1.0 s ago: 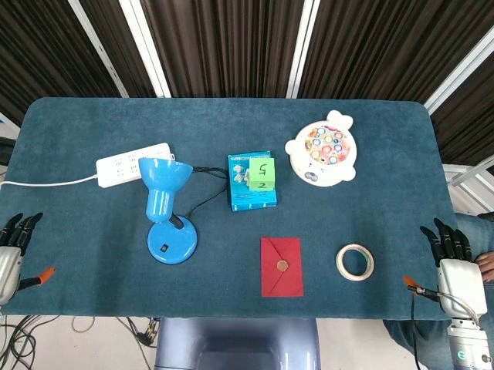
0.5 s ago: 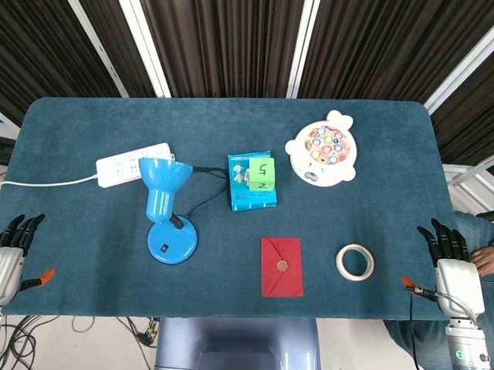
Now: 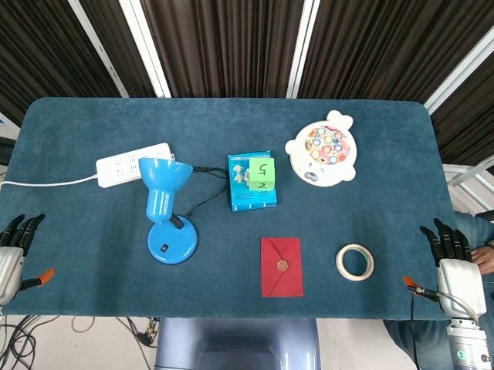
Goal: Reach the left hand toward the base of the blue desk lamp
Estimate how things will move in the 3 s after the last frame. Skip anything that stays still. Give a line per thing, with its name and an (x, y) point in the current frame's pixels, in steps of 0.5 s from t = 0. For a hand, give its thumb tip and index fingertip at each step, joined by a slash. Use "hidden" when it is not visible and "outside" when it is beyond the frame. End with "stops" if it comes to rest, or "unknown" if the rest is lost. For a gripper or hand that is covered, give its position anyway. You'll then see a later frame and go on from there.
left robot hand: (54, 270)/(44, 215) (75, 260)/(76, 215) (117, 264)/(132, 232) (137, 269)/(155, 241) (146, 273)/(165, 247) stops
right robot hand: (404, 277)/(421, 227) (409, 276)/(428, 225) (410, 275)/(429, 225) (413, 275)/(432, 225) stops
human hand: (472, 252)/(467, 259) (479, 251)/(473, 259) (480, 250)/(475, 258) (482, 249)/(478, 257) stops

